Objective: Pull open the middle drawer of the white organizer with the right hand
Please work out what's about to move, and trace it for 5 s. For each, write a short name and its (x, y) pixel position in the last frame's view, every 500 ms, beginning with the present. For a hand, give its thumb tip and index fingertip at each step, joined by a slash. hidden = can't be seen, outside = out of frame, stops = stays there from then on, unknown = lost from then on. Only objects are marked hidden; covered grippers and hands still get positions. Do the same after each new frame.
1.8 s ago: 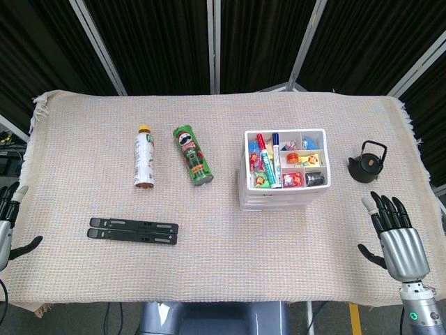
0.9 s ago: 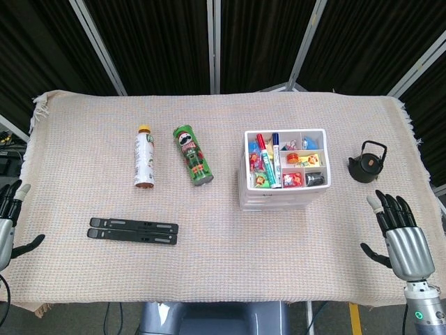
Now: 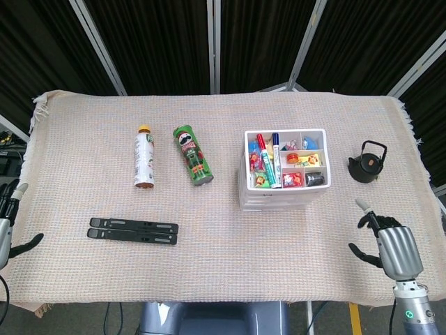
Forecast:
right robot hand: (350, 244)/(357, 200) (317, 238)/(319, 204) (291, 235)/(292, 205) (282, 234)/(286, 202) (278, 228)/(282, 200) (274, 225)/(276, 201) (275, 222)/(278, 199) (273, 221)/(277, 198) (267, 221)/(271, 199) (264, 231)/(266, 207) (267, 240)/(269, 213)

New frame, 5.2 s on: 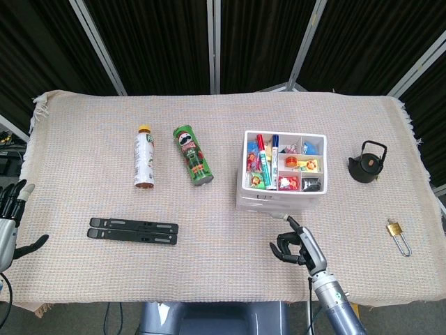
clear plastic drawer: (279, 180) (279, 180) (279, 180) (279, 180) (279, 180) (279, 181) (280, 195) (282, 204) (282, 210) (283, 213) (283, 220)
small white item with black loop: hidden hidden hidden hidden hidden hidden (272, 207) (274, 214) (274, 220) (274, 223) (274, 230)
right robot hand: (270, 244)/(272, 215) (298, 227)/(304, 195) (301, 224)/(306, 192) (298, 230)/(303, 197) (299, 228)/(305, 198) (300, 225)/(302, 202) (302, 225)/(304, 216) (306, 233)/(308, 224) (306, 240)/(308, 232) (308, 242)/(310, 235) (309, 248)/(311, 241)

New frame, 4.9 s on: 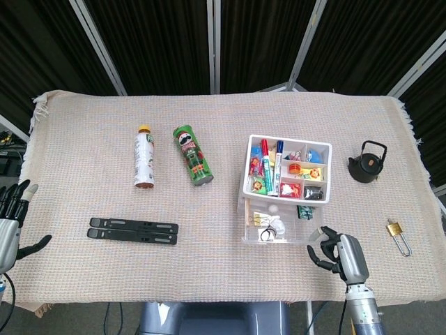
right robot hand: (309, 246)/(310, 239) (311, 253)/(312, 246) (308, 255)/(312, 225) (315, 260)/(328, 219) (321, 259)/(335, 215) (314, 247)/(317, 221) (307, 248)/(304, 225) (297, 244)/(293, 221) (287, 240)/(283, 218) (279, 237)/(274, 220) (274, 235)/(270, 223)

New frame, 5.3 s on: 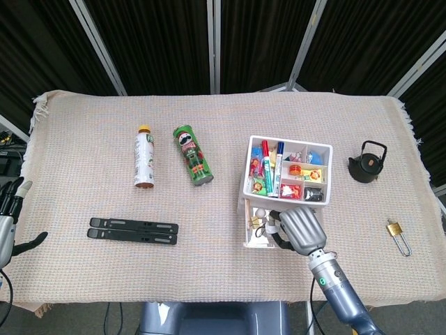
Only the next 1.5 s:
small white item with black loop: (269, 228) (298, 218) (355, 211) (369, 221)
right robot hand: (273, 234)/(271, 224) (301, 225)/(300, 214) (357, 219)/(359, 206) (373, 229)/(374, 214)

